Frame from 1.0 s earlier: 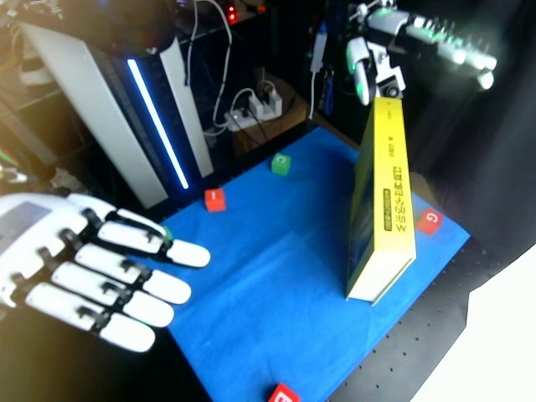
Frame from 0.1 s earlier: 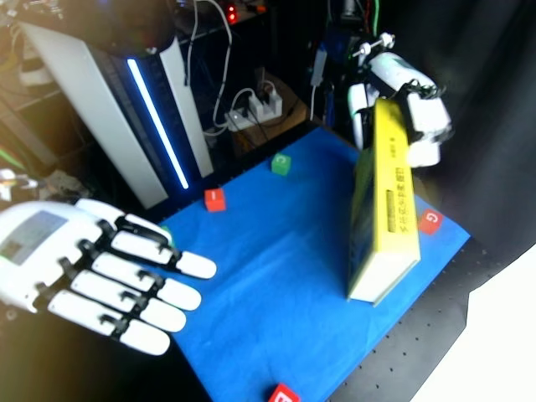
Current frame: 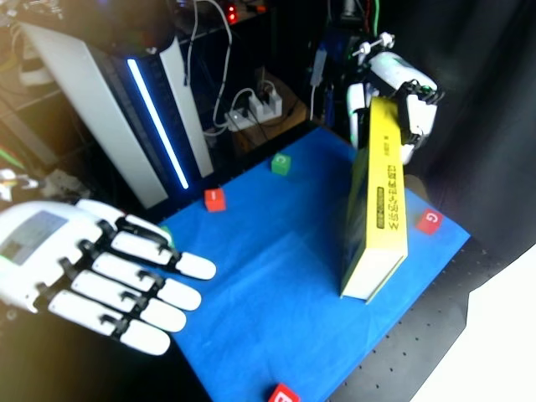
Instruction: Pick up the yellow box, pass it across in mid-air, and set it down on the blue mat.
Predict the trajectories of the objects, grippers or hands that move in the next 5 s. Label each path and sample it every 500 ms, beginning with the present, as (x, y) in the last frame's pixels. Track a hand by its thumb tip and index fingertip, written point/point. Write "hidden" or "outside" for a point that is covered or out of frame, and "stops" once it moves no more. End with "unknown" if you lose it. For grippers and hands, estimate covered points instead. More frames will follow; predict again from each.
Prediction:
yellow box: (374, 203) (355, 202) (323, 202) (308, 198) (296, 201) (288, 208) (279, 214) (245, 236) (232, 264) (228, 269) (240, 284)
left hand: (172, 244)/(214, 270) (180, 237)/(229, 248) (214, 201)/(273, 193) (230, 207)/(289, 215) (227, 212)/(284, 230) (213, 217)/(265, 240) (198, 222)/(247, 250) (158, 245)/(198, 279) (144, 273)/(178, 322) (156, 283)/(220, 358) (169, 288)/(236, 367)
right hand: (356, 147)/(402, 160) (346, 144)/(387, 157) (329, 138)/(363, 161) (314, 123)/(342, 149) (312, 113)/(370, 129) (317, 107)/(432, 103) (323, 100)/(493, 77) (359, 103)/(511, 66) (375, 106)/(518, 62) (372, 106)/(515, 64) (371, 107)/(512, 68)

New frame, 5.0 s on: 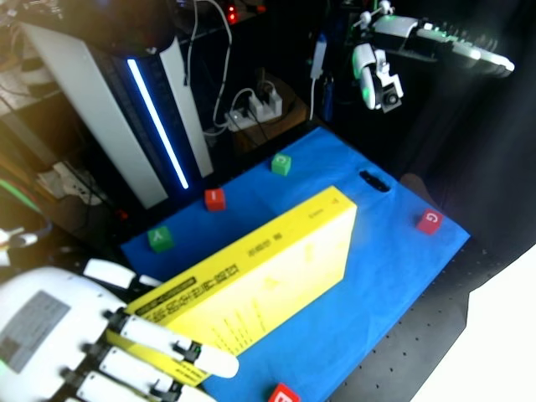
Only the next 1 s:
yellow box: (240, 284) (243, 291) (246, 301)
left hand: (169, 288)/(236, 367) (184, 287)/(241, 364) (174, 267)/(224, 332)

